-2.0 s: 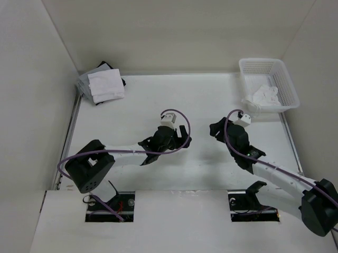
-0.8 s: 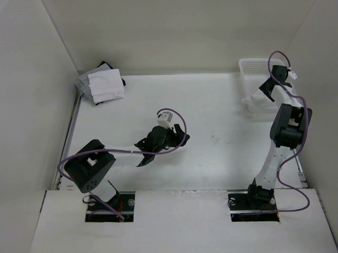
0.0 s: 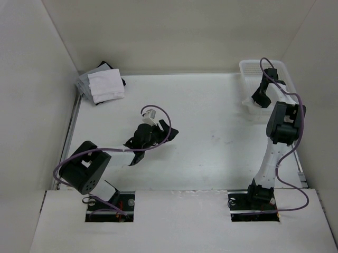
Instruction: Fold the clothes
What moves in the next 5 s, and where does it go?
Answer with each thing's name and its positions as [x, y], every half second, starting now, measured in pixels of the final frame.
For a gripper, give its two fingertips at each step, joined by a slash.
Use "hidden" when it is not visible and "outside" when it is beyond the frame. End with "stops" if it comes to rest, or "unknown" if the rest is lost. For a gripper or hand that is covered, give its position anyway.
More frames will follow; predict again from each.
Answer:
white tank top: [262, 100] [262, 100] [262, 100] [262, 100] [262, 100] [262, 100] [262, 99] [261, 98] [246, 99] [204, 117] [172, 132]
robot's left gripper: [170, 133]/[178, 131] [168, 131]/[176, 129] [169, 131]/[177, 130] [171, 135]/[179, 134] [172, 135]/[180, 134] [172, 137]/[180, 135] [173, 137]/[181, 135] [173, 137]/[180, 135] [172, 136]/[180, 134] [159, 117]/[166, 114] [137, 123]/[145, 118]
robot's right gripper: [255, 104]/[261, 108] [259, 96]/[259, 96] [274, 53]/[274, 53] [250, 96]/[257, 102] [247, 97]/[253, 101] [247, 97]/[253, 101] [248, 98]/[253, 101] [252, 98]/[252, 98] [265, 72]/[265, 72] [230, 61]/[230, 61] [187, 96]/[191, 97]

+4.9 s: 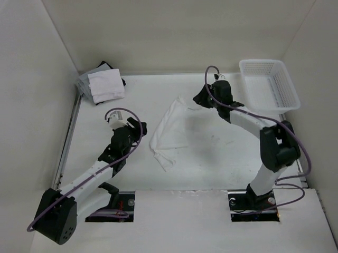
white tank top: [172, 132] [172, 132] [172, 132] [177, 132] [182, 133] [184, 134] [184, 134] [184, 135] [181, 125] [177, 108] [174, 89]
robot's left gripper: [136, 128]/[144, 123] [142, 139]/[150, 136] [152, 139]/[154, 138] [154, 127]/[155, 126] [148, 113]/[155, 109] [145, 145]/[149, 143] [144, 154]/[150, 152] [148, 154]/[149, 154] [133, 99]/[134, 99] [127, 87]/[129, 86] [132, 77]/[133, 76]
robot's right gripper: [193, 99]/[196, 100] [185, 143]/[191, 143] [187, 142]/[189, 142] [193, 145]/[193, 145] [211, 145]/[211, 145] [213, 145]/[213, 145] [212, 145]/[212, 145] [212, 144]/[212, 144] [227, 109]/[227, 109] [231, 90]/[231, 90] [215, 73]/[215, 73]

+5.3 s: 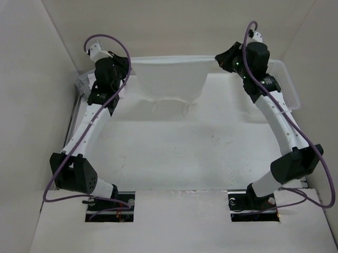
white tank top: [172, 78] [173, 106] [175, 141] [176, 149] [179, 142] [179, 139] [180, 138] [180, 138] [180, 138] [179, 138] [175, 141]
robot's left gripper: [126, 59]/[128, 58] [135, 99]/[136, 98] [138, 144]/[139, 143] [138, 135]/[140, 134] [146, 115]/[148, 113] [141, 127]/[146, 124] [140, 149]/[145, 146] [143, 146]/[146, 144] [143, 146]/[145, 145] [142, 147]/[144, 146] [137, 129]/[138, 128]
robot's right gripper: [217, 56]/[217, 56] [216, 101]/[216, 101] [211, 152]/[211, 152] [214, 141]/[214, 141] [215, 121]/[215, 121] [209, 139]/[209, 139] [210, 156]/[215, 158] [210, 156]/[214, 159] [207, 155]/[212, 158] [208, 156]/[208, 156] [212, 143]/[212, 143]

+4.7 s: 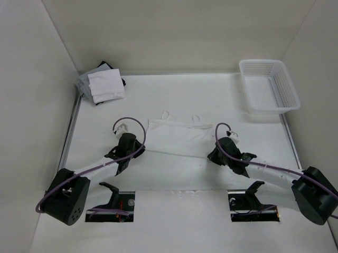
white tank top: [178, 138] [172, 142] [174, 144] [174, 144] [173, 134] [173, 132] [175, 138] [175, 138] [175, 138] [173, 138] [171, 139]
robot's left gripper: [142, 147]/[144, 146] [135, 127]/[137, 126] [131, 129]/[132, 129] [140, 123]/[141, 122] [141, 109]/[142, 108] [138, 129]/[139, 128] [132, 146]/[136, 142] [150, 136]/[155, 133] [144, 139]/[148, 136] [145, 138]/[150, 135] [140, 135]/[144, 131]
robot's right gripper: [208, 156]/[208, 156] [213, 142]/[213, 142] [211, 147]/[211, 147] [210, 128]/[210, 128] [208, 115]/[208, 115] [209, 133]/[209, 133] [206, 144]/[210, 146] [204, 136]/[209, 140] [202, 137]/[203, 137] [212, 135]/[212, 135] [171, 126]/[171, 126]

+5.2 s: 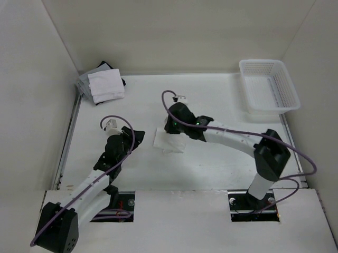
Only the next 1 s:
robot's right gripper: [166, 127]/[166, 127] [159, 136]/[163, 136] [192, 147]/[194, 147]

